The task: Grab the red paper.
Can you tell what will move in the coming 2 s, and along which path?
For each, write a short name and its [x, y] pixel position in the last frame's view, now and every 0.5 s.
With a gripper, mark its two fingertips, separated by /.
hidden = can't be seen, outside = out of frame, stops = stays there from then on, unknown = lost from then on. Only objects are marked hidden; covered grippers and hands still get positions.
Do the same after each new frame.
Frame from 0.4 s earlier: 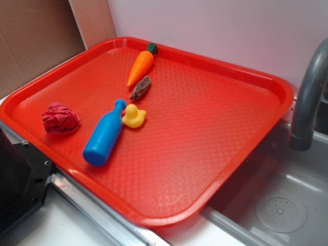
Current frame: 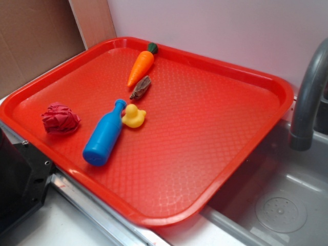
crumpled red paper: [60, 119] [60, 119] [60, 119] [52, 122] [47, 119]
black robot gripper: outside [49, 68]/[26, 51] [78, 133]/[58, 109] [67, 140]/[44, 115] [63, 131]/[39, 111]

